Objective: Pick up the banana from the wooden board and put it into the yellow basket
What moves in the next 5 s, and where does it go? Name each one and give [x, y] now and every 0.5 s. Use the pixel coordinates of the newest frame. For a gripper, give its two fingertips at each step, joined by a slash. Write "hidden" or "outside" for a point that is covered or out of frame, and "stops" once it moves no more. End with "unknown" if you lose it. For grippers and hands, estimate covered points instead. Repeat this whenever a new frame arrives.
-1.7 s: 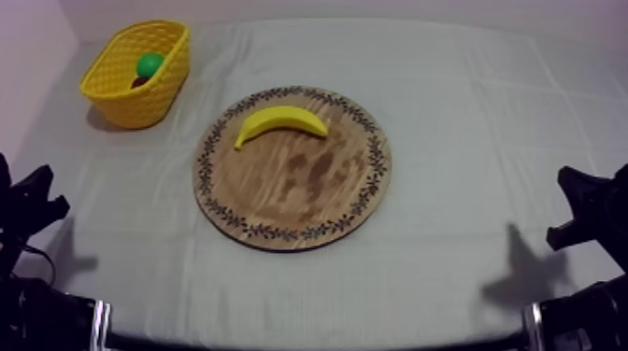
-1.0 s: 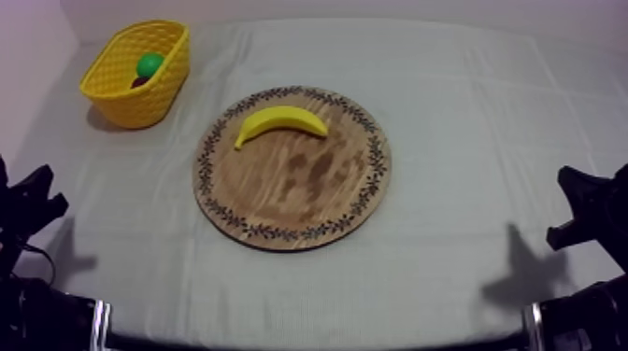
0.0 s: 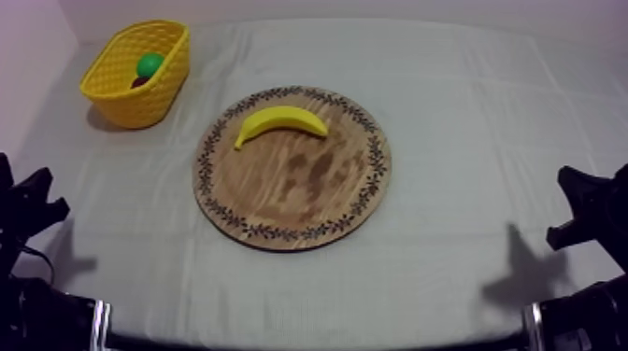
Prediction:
robot's left gripper: [42, 179]/[42, 179] [42, 180]/[42, 180] [38, 170]/[38, 170] [17, 111]/[17, 111] [20, 9]/[20, 9] outside outside outside [155, 9]/[177, 27] [160, 17]/[191, 48] [178, 45]/[207, 83]

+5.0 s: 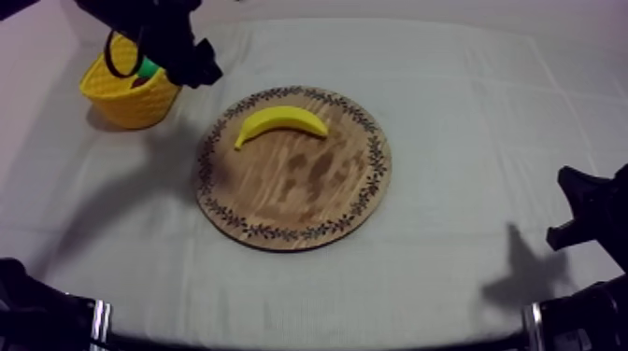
yellow banana: [282, 122] [282, 122] [282, 122] [282, 122] [282, 122] [282, 122] [283, 122] [283, 120] [273, 108] [227, 80] [154, 79]
robot's left gripper: [178, 45]/[207, 83] [207, 68]/[231, 106] [234, 98]/[253, 135] [253, 95]/[271, 128] [260, 100]/[276, 132] [263, 107]/[280, 137] [263, 108]/[277, 134] [262, 114]/[272, 133] [257, 100]/[267, 119] [203, 74]/[215, 92] [119, 74]/[136, 88]

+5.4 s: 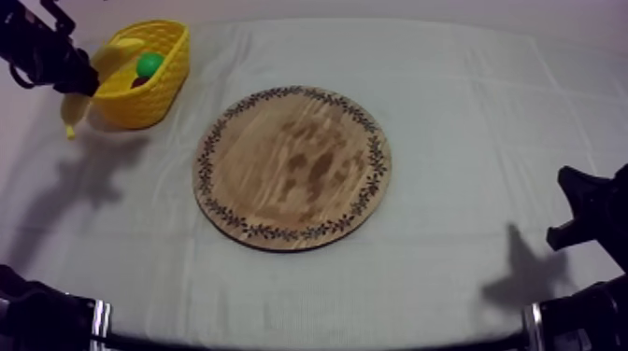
yellow banana: [96, 77] [93, 43] [90, 9] [108, 7] [127, 36] [130, 50] [133, 64] [136, 78] stops
robot's left gripper: [68, 83]/[87, 93] [49, 48]/[69, 52] [64, 16]/[84, 18] [82, 17]/[101, 19] [102, 44]/[119, 47] [103, 44]/[120, 48] [93, 43]/[126, 49] [99, 32]/[115, 34] [79, 16]/[79, 16] [32, 34]/[32, 34] [17, 101]/[17, 101]

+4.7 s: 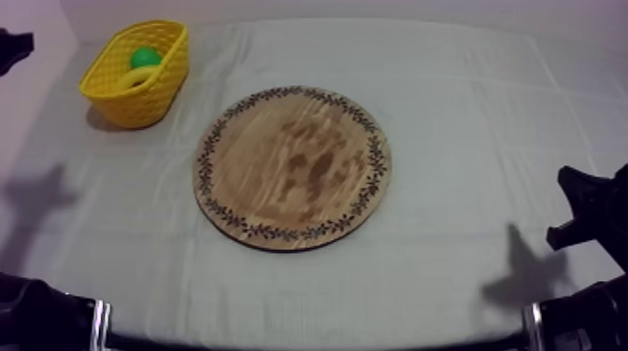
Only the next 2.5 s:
robot's left gripper: [18, 56]/[18, 56] [26, 132]/[26, 132] [51, 180]/[51, 180] [49, 178]/[49, 178] stops

